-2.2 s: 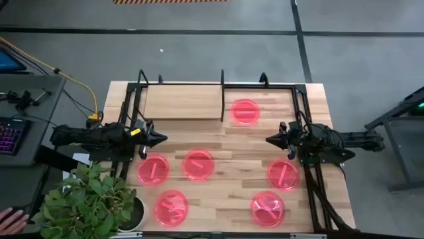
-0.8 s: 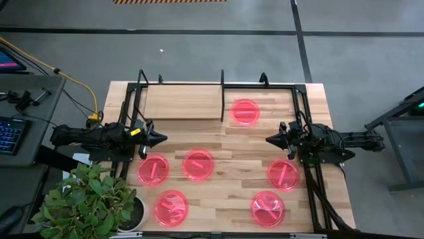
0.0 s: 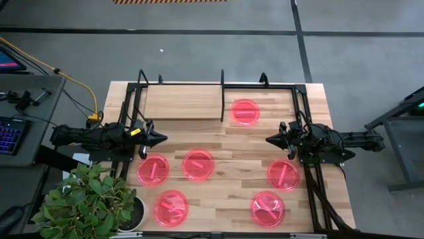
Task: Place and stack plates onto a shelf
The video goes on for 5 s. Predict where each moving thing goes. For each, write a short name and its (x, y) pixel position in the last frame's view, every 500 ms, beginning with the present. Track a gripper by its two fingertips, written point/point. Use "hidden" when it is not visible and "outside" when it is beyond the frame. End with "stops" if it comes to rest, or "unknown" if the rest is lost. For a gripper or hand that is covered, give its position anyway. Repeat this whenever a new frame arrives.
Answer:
translucent pink plate: (268, 209) (268, 209) (268, 209) (268, 209) (268, 209) (268, 209) (268, 209) (266, 217) (235, 180) (202, 136) (195, 110)
robot's right gripper: (266, 140)/(266, 140) (266, 137)/(266, 137) (272, 127)/(272, 127) (268, 181)/(268, 181) (286, 206)/(292, 202) (282, 203)/(289, 199) (279, 206)/(284, 203) (281, 210)/(281, 210) (252, 198)/(253, 198) (211, 140)/(211, 140) (202, 123)/(202, 123)

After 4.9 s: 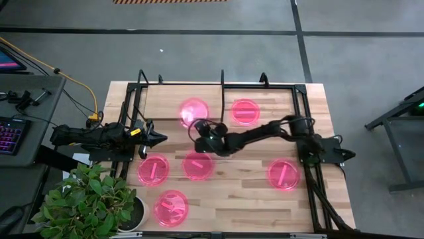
translucent pink plate: (194, 113) (197, 101) stops
robot's left gripper: (167, 139)/(167, 139) (167, 139)/(167, 139) (167, 139)/(167, 139) (167, 139)/(167, 139) (167, 139)/(167, 139) (167, 139)/(167, 139) (167, 139)/(167, 139) (167, 139)/(167, 139) (159, 124)/(159, 124) (169, 136)/(168, 138) (165, 158)/(165, 163)
robot's right gripper: (202, 125)/(202, 125) (202, 113)/(202, 113) (204, 113)/(204, 113) (204, 113)/(204, 113) (203, 111)/(205, 115) (204, 117)/(209, 120) (229, 159)/(234, 154) (259, 167)/(262, 162) (242, 150)/(242, 149) (242, 136)/(242, 135) (241, 134)/(242, 133)

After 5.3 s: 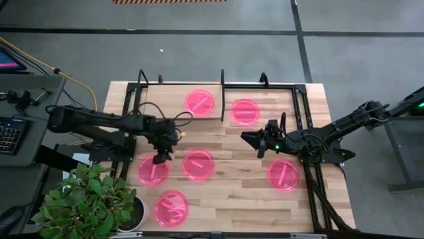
translucent pink plate: (153, 170) (153, 170) (153, 170) (153, 170) (153, 170) (156, 174) (169, 148) (183, 121) (181, 114) (175, 106) (170, 102)
robot's left gripper: (173, 153)/(172, 160) (167, 155)/(165, 162) (168, 156)/(164, 162) (165, 158)/(162, 163) (163, 160)/(160, 164) (164, 159)/(164, 159) (171, 138)/(171, 138) (172, 113)/(172, 113) (170, 121)/(170, 121) (166, 118)/(166, 118) (159, 112)/(159, 112)

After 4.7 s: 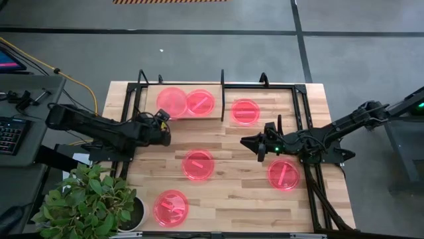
translucent pink plate: (198, 165) (198, 165) (198, 165) (198, 165) (198, 165) (198, 165) (198, 165) (198, 165) (197, 165) (196, 167) (198, 175)
robot's left gripper: (163, 115)/(163, 115) (157, 112)/(157, 112) (157, 112)/(158, 111) (155, 113)/(158, 110) (177, 108)/(180, 107) (174, 130)/(171, 133) (175, 127)/(173, 130) stops
robot's right gripper: (241, 141)/(241, 140) (241, 142)/(241, 140) (241, 142)/(241, 140) (241, 142)/(241, 140) (241, 139)/(241, 137) (242, 129)/(242, 127) (221, 150)/(223, 148) (213, 158)/(216, 156) (210, 157)/(213, 155) (207, 160)/(210, 158) (209, 161)/(209, 161)

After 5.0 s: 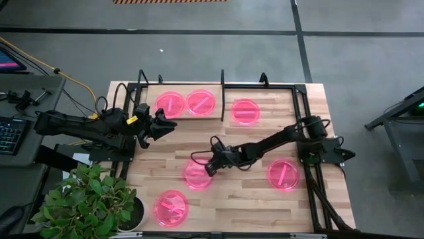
translucent pink plate: (198, 175) (199, 175) (199, 175) (199, 175) (199, 176) (197, 176) (195, 177) (200, 168) (204, 159) (200, 135) (199, 110)
robot's left gripper: (177, 125)/(174, 128) (176, 124)/(174, 127) (176, 123)/(174, 127) (176, 121)/(174, 124) (176, 120)/(175, 123) (176, 120)/(175, 123) (176, 120)/(175, 124) (176, 120)/(174, 124) (174, 118)/(172, 121) (170, 114)/(168, 117) (159, 112)/(155, 115)
robot's right gripper: (209, 161)/(209, 161) (221, 158)/(221, 158) (215, 171)/(218, 168) (210, 164)/(214, 161) (204, 166)/(210, 161) (204, 168)/(209, 164) (207, 168)/(208, 167) (220, 165)/(220, 165) (232, 157)/(232, 157) (215, 128)/(215, 128) (213, 115)/(213, 115)

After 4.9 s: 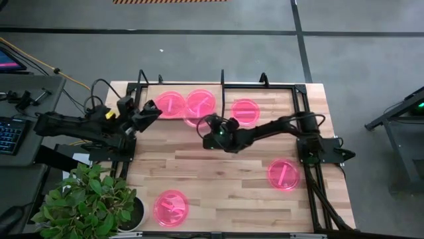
translucent pink plate: (199, 113) (201, 99) (201, 102) (200, 101) (201, 102) stops
robot's left gripper: (161, 112)/(157, 115) (155, 111)/(150, 115) (155, 112)/(151, 116) (155, 112)/(151, 116) (155, 112)/(151, 116) (155, 112)/(151, 115) (155, 111)/(151, 115) (156, 111)/(153, 115) (164, 113)/(161, 116) (189, 134)/(188, 138) (176, 176)/(176, 177)
robot's right gripper: (213, 118)/(213, 118) (215, 104)/(215, 104) (215, 106)/(215, 106) (213, 103)/(213, 103) (212, 103)/(215, 106) (211, 100)/(216, 104) (203, 98)/(209, 100) (213, 124)/(217, 119) (228, 147)/(231, 143) (229, 149)/(232, 145) (231, 150)/(234, 146)

